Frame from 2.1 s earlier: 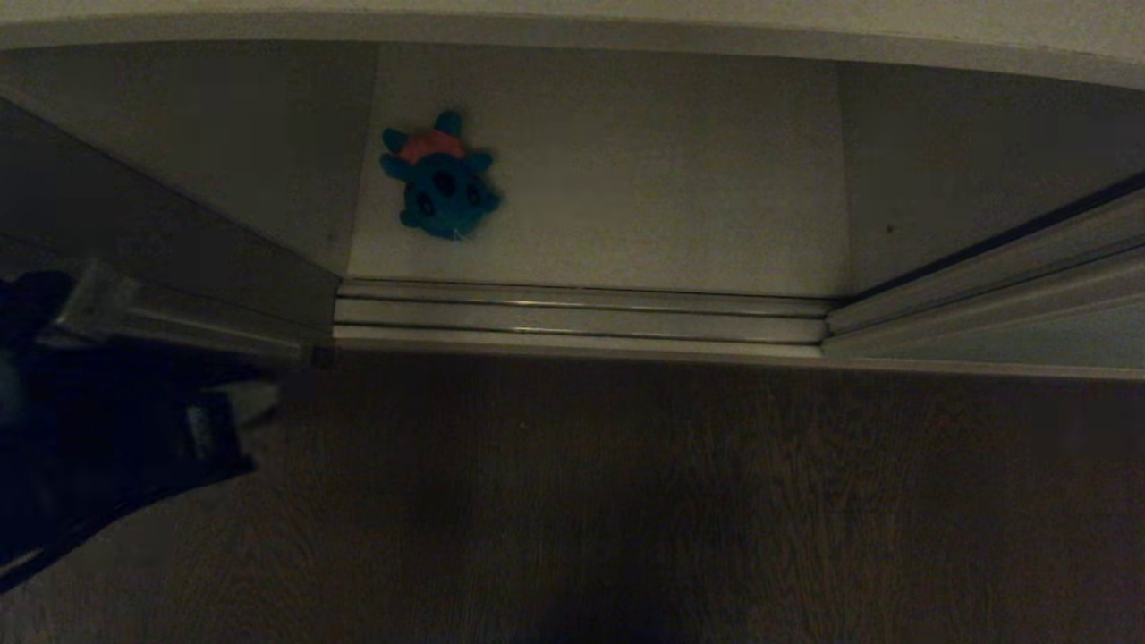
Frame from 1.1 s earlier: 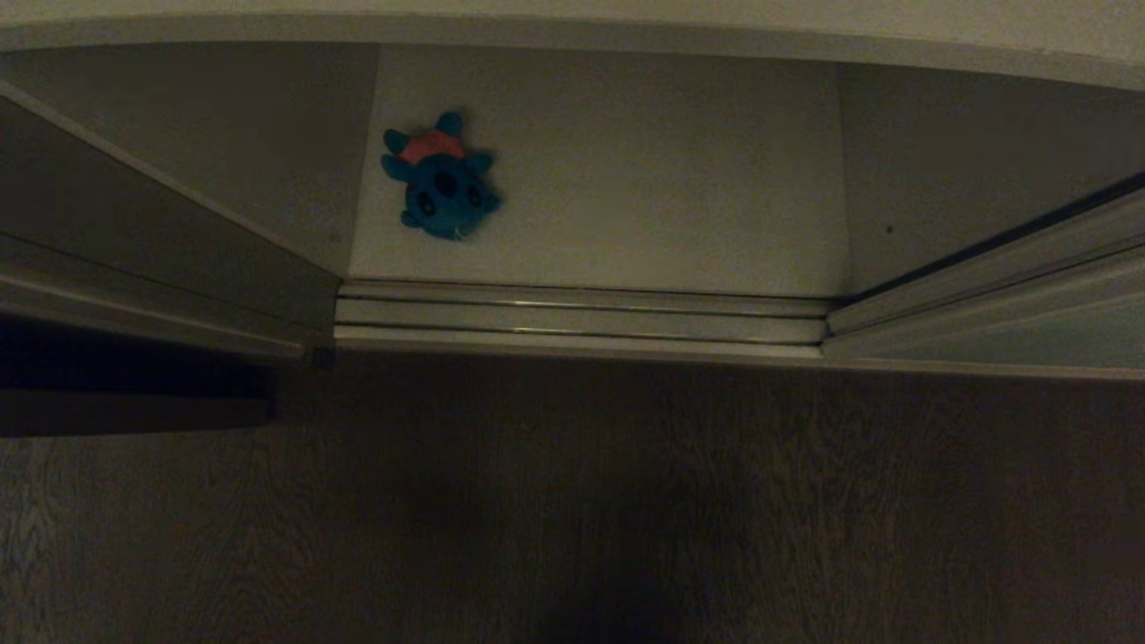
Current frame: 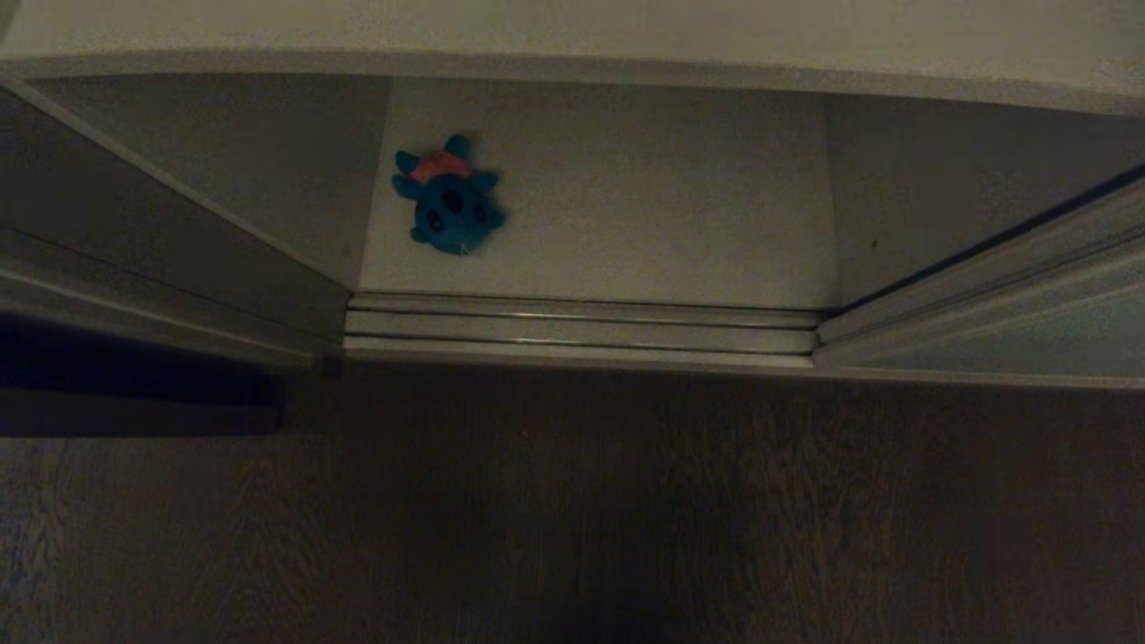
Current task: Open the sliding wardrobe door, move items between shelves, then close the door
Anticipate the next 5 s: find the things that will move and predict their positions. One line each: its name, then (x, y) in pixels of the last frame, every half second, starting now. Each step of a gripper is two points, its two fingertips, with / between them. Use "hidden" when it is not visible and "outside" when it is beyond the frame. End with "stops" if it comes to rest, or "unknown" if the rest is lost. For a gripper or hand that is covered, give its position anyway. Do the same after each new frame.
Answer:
green frog plush toy: hidden hidden hidden (512, 101) (516, 120) (520, 138) stops
robot's left gripper: outside outside outside outside outside outside outside outside outside (366, 149)/(368, 149) (458, 162)/(459, 161)

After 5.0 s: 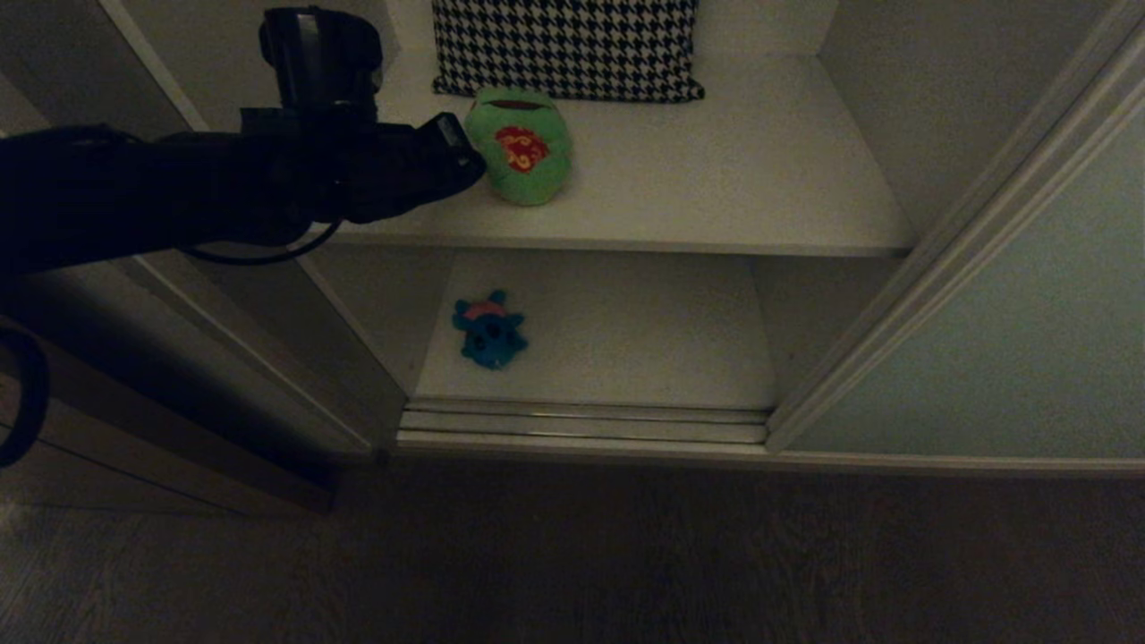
green frog plush toy: (521, 147) (524, 144) (523, 144) (523, 145) (522, 145) (522, 145) (524, 143) (527, 141) (522, 111) (474, 97) (293, 202)
robot's left gripper: (458, 162)/(459, 161) (466, 149)/(467, 149) (460, 140)/(493, 112) (450, 156)/(506, 118) (462, 166)/(523, 124) (477, 170)/(539, 134) (489, 163)/(535, 143) (512, 156)/(520, 152) (506, 125)/(515, 121) (451, 100)/(463, 96) (264, 206)/(279, 205)

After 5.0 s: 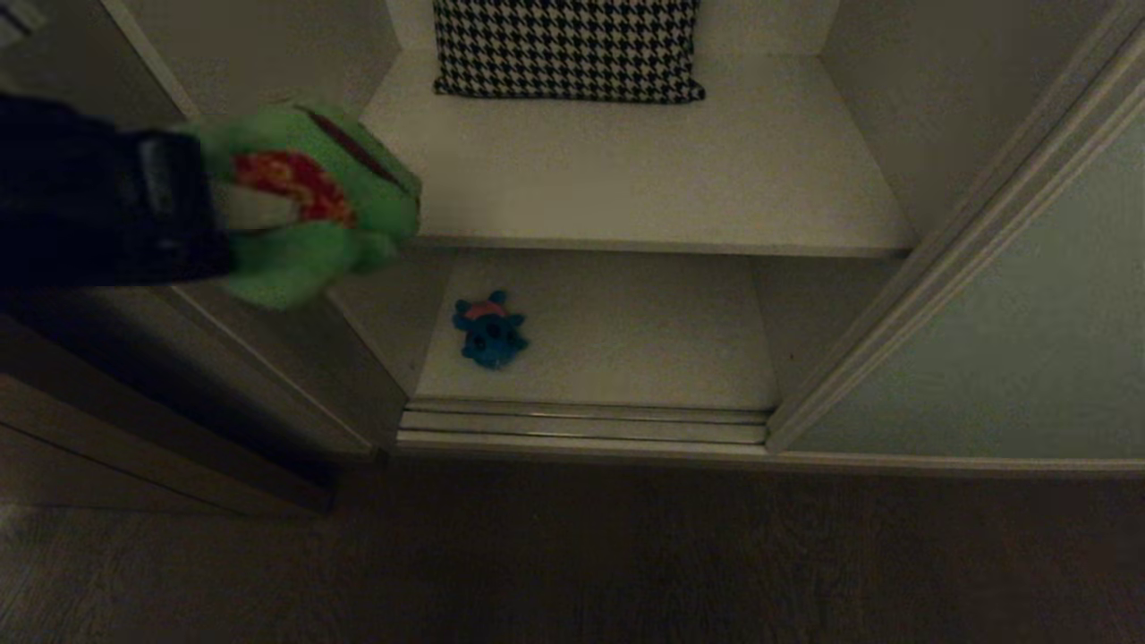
green frog plush toy: (293, 202) (153, 509) (159, 610) (121, 618) (101, 612) (108, 615) stops
robot's left gripper: (264, 206)/(279, 205) (96, 536)/(112, 539) outside outside outside outside stops

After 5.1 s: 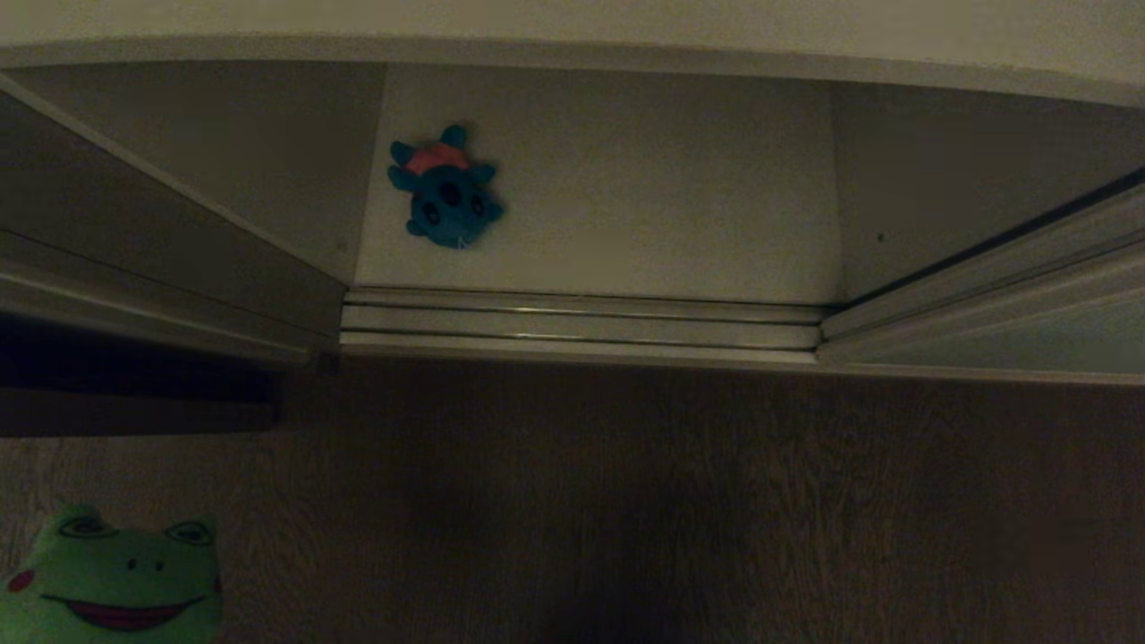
green frog plush toy: (114, 612) (155, 565) (322, 508) (450, 383) (504, 306) (528, 252) (545, 238) (556, 223) (553, 220) (546, 220) (540, 221)
robot's left gripper: outside outside (287, 511)/(298, 515) (441, 385)/(449, 386) (481, 276)/(490, 275) (514, 264)/(522, 263) (531, 250)/(539, 249) (545, 233)/(553, 232) (535, 238)/(557, 236) (516, 224)/(565, 218) (492, 193)/(550, 183)

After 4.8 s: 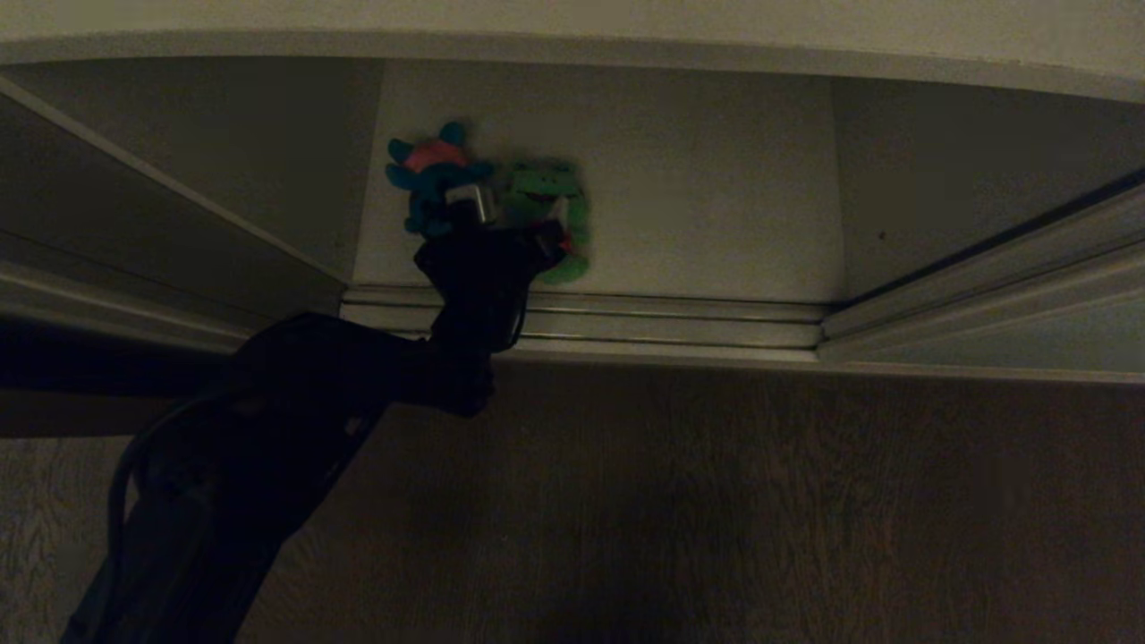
green frog plush toy: (542, 220) (540, 222) (540, 222) (540, 222) (540, 222) (540, 222) (540, 222) (541, 224) (546, 258) (550, 291) (553, 322)
robot's left gripper: (499, 208)/(557, 198) (493, 171)/(527, 164) (466, 239)/(467, 239) (280, 400)/(282, 400) outside outside outside outside stops

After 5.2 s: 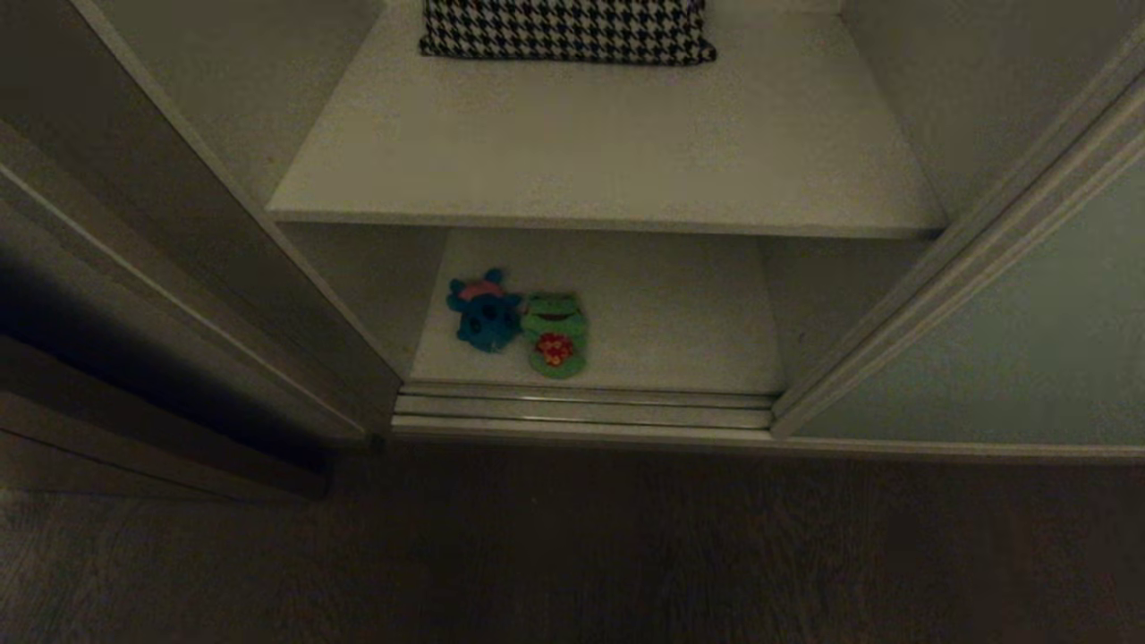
green frog plush toy: (555, 334) (556, 355) (556, 368) stops

